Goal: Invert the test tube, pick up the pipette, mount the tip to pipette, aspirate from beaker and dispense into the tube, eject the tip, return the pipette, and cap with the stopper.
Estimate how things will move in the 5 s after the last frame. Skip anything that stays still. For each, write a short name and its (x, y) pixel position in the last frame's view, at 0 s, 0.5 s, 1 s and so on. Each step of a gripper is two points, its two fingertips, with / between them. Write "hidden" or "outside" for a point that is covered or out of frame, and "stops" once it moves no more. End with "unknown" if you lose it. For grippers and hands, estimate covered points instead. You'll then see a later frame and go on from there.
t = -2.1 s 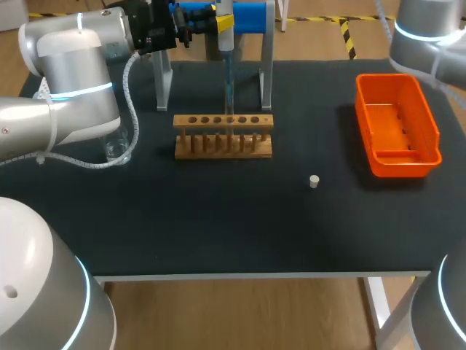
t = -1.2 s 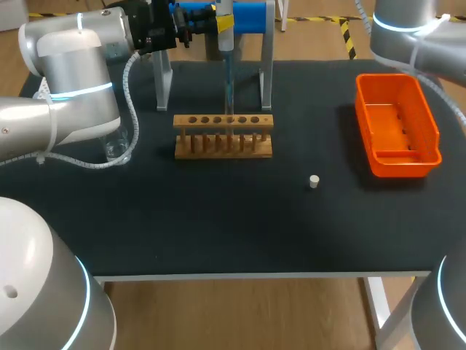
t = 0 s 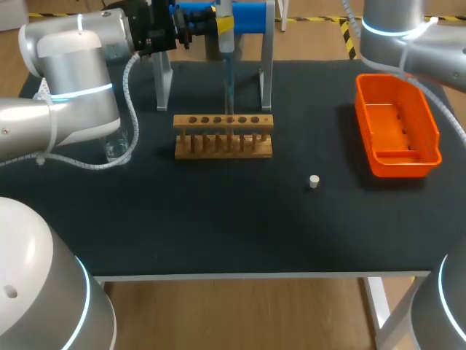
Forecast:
robot's right gripper: outside outside outside outside outside (282, 59)/(279, 32) (259, 95)/(256, 67) (240, 101)/(237, 75) (224, 101)/(222, 76) (215, 104)/(215, 79) (213, 111)/(213, 85)

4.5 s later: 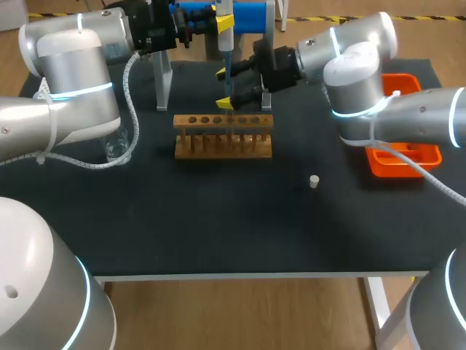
white and blue pipette: (226, 30) (226, 30) (226, 30) (226, 30) (226, 30) (226, 28) (227, 23) (228, 18) (229, 13) (230, 10) (230, 5)
translucent blue pipette tip: (229, 95) (229, 95) (229, 95) (229, 95) (229, 95) (228, 93) (228, 90) (227, 86) (227, 82) (227, 80) (227, 75)
robot's left gripper: (231, 11)/(233, 16) (231, 11)/(233, 16) (231, 11)/(233, 16) (231, 11)/(233, 16) (231, 11)/(233, 16) (231, 10)/(233, 15) (232, 5)/(235, 10) (234, 0)/(236, 6) outside/(238, 1) outside outside
robot's right gripper: (215, 104)/(215, 79) (213, 111)/(213, 85) (212, 114)/(213, 89) stops

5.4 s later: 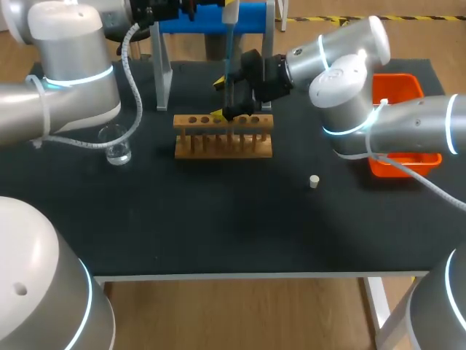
white and blue pipette: (231, 1) (221, 1) (212, 42) (220, 68) (232, 74) stops
translucent blue pipette tip: (227, 71) (219, 71) (212, 111) (221, 135) (231, 141) stops
robot's left gripper: outside outside (211, 27)/(215, 33) (224, 54)/(228, 61) (238, 57)/(241, 64) stops
robot's right gripper: (210, 116)/(212, 90) (210, 116)/(212, 90) (210, 116)/(212, 90) (210, 116)/(212, 90) (210, 116)/(212, 90) (210, 116)/(212, 90) (210, 116)/(212, 90) (224, 115)/(226, 89) (257, 114)/(256, 85) (278, 109)/(275, 80) (268, 109)/(262, 79)

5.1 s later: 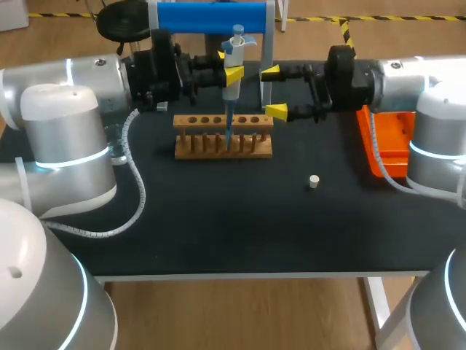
white and blue pipette: (233, 76) (233, 76) (233, 76) (233, 76) (233, 76) (239, 75) (255, 72) (274, 69) (295, 65) (316, 62) (357, 53)
translucent blue pipette tip: (228, 139) (228, 139) (228, 139) (228, 139) (228, 140) (234, 140) (249, 137) (266, 134) (285, 131) (304, 128) (340, 119)
robot's left gripper: (240, 59)/(243, 67) (240, 59)/(243, 67) (240, 59)/(243, 67) (240, 59)/(243, 67) (240, 59)/(243, 67) (240, 58)/(244, 68) (236, 49)/(248, 78) stops
robot's right gripper: (263, 108)/(258, 78) (242, 101)/(239, 72) (227, 97)/(223, 69) (220, 95)/(216, 66) (218, 86)/(216, 77) (218, 85)/(217, 77) (230, 86)/(228, 78) (273, 79)/(270, 71) (304, 72)/(300, 65) (303, 72)/(299, 65) (327, 63)/(323, 56)

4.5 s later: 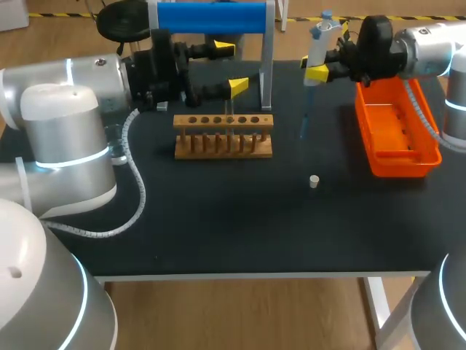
white and blue pipette: (316, 62) (357, 53) (398, 44) (419, 43) (435, 43) (444, 44) stops
translucent blue pipette tip: (304, 128) (340, 119) (376, 110) (393, 109) (406, 110) (414, 110) stops
robot's left gripper: (236, 49)/(248, 78) (236, 49)/(248, 78) (236, 49)/(248, 78) (236, 49)/(248, 78) (236, 49)/(248, 78) (236, 49)/(248, 78) (236, 49)/(248, 78) (249, 38)/(264, 65) (313, 7)/(330, 33) outside/(384, 20) (387, 5)/(390, 9)
robot's right gripper: (303, 72)/(299, 65) (327, 63)/(323, 56) (382, 58)/(378, 50) (420, 53)/(415, 46) (431, 55)/(426, 48) stops

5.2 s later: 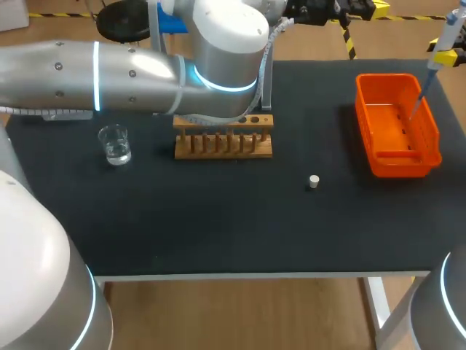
white and blue pipette: (444, 44) (444, 44) (444, 44) (444, 44) (444, 44) (444, 44) (444, 44) (444, 47) (444, 49) (442, 52) (442, 53)
robot's left gripper: (389, 7)/(389, 7) (399, 5)/(399, 5) outside (444, 1)/(444, 1) (452, 4)/(452, 4) (457, 6)/(457, 6) (459, 8)/(459, 8) (460, 9)/(460, 9) (455, 13)/(455, 13) (456, 17)/(456, 17) (455, 21)/(455, 21)

